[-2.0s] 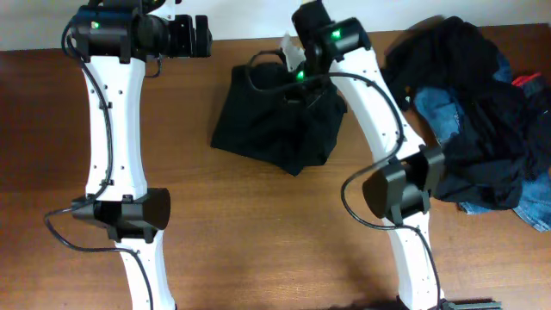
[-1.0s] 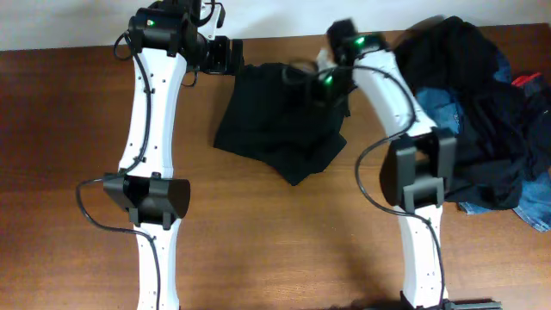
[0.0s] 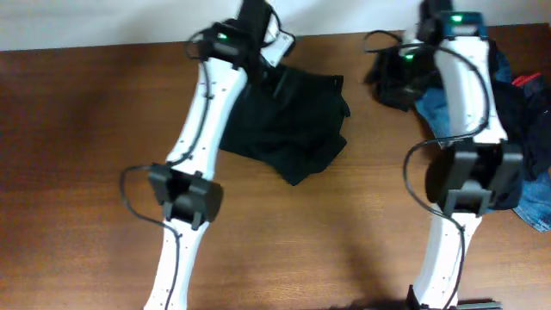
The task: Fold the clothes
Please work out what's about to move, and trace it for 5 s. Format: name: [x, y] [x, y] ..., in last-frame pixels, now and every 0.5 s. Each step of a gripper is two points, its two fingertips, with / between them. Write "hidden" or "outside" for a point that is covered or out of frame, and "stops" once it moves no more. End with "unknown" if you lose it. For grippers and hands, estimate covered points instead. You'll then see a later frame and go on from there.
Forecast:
folded black garment: [282, 121] [282, 121] [282, 121] [255, 116] [193, 111] [109, 118] [64, 133] [59, 133] [56, 136] stops
robot's left gripper: [258, 76]/[291, 91] [295, 94]/[300, 97] [300, 112]/[300, 112] [270, 104]/[270, 104] [197, 102]/[197, 102] [103, 114]/[103, 114] [56, 134]/[56, 134] [31, 109]/[35, 103] [20, 70]/[36, 59] outside outside/[3, 49]
robot's right gripper: [364, 82]/[389, 95] [438, 78]/[457, 96] [435, 80]/[456, 99] [433, 82]/[454, 101] [419, 82]/[442, 99] [406, 83]/[429, 99] [391, 83]/[416, 97] [384, 85]/[410, 98] [353, 94]/[379, 100] [212, 104]/[238, 100] [178, 151]/[205, 143]

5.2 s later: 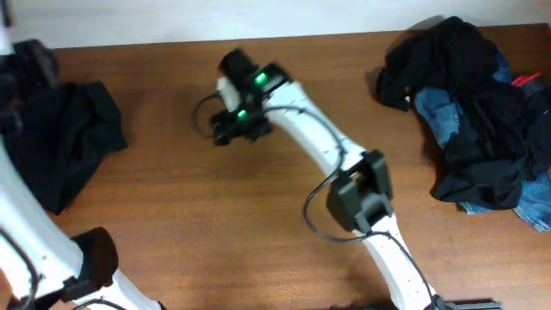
robot's left gripper: [27, 65]/[54, 59] [103, 101]/[123, 100] [112, 127]/[143, 127] [93, 138]/[127, 141] [104, 137]/[140, 139] [99, 110]/[134, 106] [103, 109]/[140, 103] [73, 79]/[118, 70] [121, 79]/[167, 76] [180, 78]/[224, 84] [181, 75]/[226, 82]
robot's right gripper: [214, 144]/[243, 136] [293, 87]/[328, 84] [297, 87]/[334, 82] [305, 83]/[343, 79] [305, 83]/[343, 79] [305, 83]/[343, 79] [304, 83]/[344, 79] [304, 83]/[344, 79] [327, 61]/[370, 60] [478, 33]/[530, 51] [543, 93]/outside

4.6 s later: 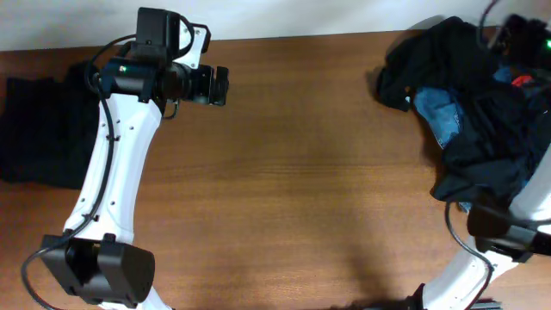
black leggings with red waistband: [511, 127] [511, 127] [511, 127] [511, 127] [511, 127] [511, 127] [511, 127] [512, 126] [510, 121] [508, 112] [477, 87]
robot's left gripper: [181, 77]/[225, 84] [181, 74]/[226, 80] [181, 73]/[226, 80] [181, 73]/[226, 80] [181, 73]/[226, 80] [181, 73]/[226, 80] [181, 73]/[226, 79] [181, 70]/[226, 77] [174, 69]/[219, 75] [169, 69]/[215, 75] [154, 71]/[200, 75]
robot's right gripper: [490, 45]/[540, 66] outside [548, 118]/outside [514, 119]/[545, 142] [493, 122]/[521, 138] [499, 120]/[528, 135] [500, 132]/[515, 141] [504, 138]/[504, 138] [527, 69]/[527, 69] [524, 29]/[524, 29] outside

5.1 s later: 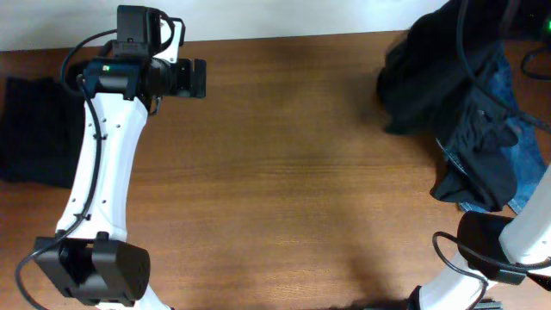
black leggings with red waistband: [469, 82] [476, 95] [491, 127] [489, 148] stops
robot's right gripper: outside outside outside outside [539, 81]/outside [481, 80]/[514, 86] [490, 89]/[519, 94] [474, 96]/[500, 101] [435, 91]/[462, 90] [442, 101]/[465, 100] [462, 105]/[462, 105]

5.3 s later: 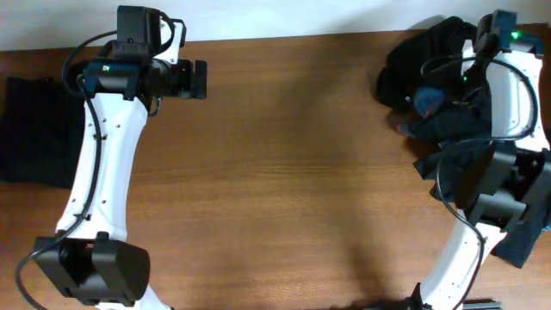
black leggings with red waistband: [489, 148] [482, 119] [456, 95] [366, 82] [312, 90] [306, 118] [300, 146] [298, 157] stops
crumpled dark garment: [477, 167] [475, 164] [472, 160] [461, 151] [443, 150] [439, 153] [434, 156] [432, 157] [432, 157] [432, 157] [435, 151]
robot's left gripper: [156, 73]/[202, 77] [156, 73]/[202, 77] [156, 73]/[202, 77] [155, 73]/[201, 77] [120, 76]/[167, 75] [108, 79]/[155, 75] [109, 79]/[156, 75] [112, 78]/[158, 74] stops
robot's right gripper: [459, 105]/[459, 105] [481, 64]/[482, 64] outside outside outside [219, 16]/[219, 16] [220, 38]/[263, 13] [366, 55]/[415, 61] [353, 126]/[388, 126] [352, 149]/[367, 148] [360, 151]/[360, 151]

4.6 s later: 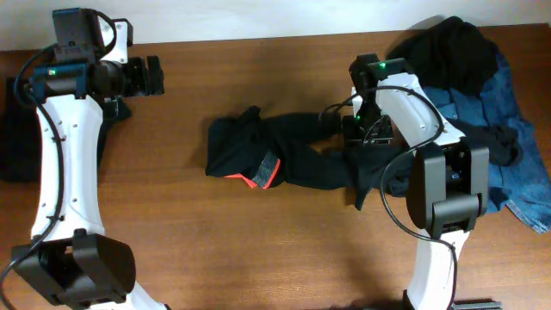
crumpled dark garment: [432, 157] [435, 150] [445, 138] [459, 125] [470, 114] stops
robot's left gripper: [114, 78]/[160, 74] [114, 79]/[160, 74] [115, 79]/[160, 75] [115, 80]/[161, 75] [139, 103]/[183, 100] [192, 132]/[232, 140] [258, 141]/[284, 173] [261, 148]/[279, 180] [255, 152]/[262, 165] [242, 148]/[243, 148] [155, 103]/[155, 103]
robot's right gripper: [352, 150]/[367, 149] [362, 147]/[362, 147] [457, 54]/[457, 54] [542, 64]/outside [450, 58]/[494, 72] [404, 65]/[449, 70] [409, 67]/[453, 73] [407, 71]/[450, 77] stops

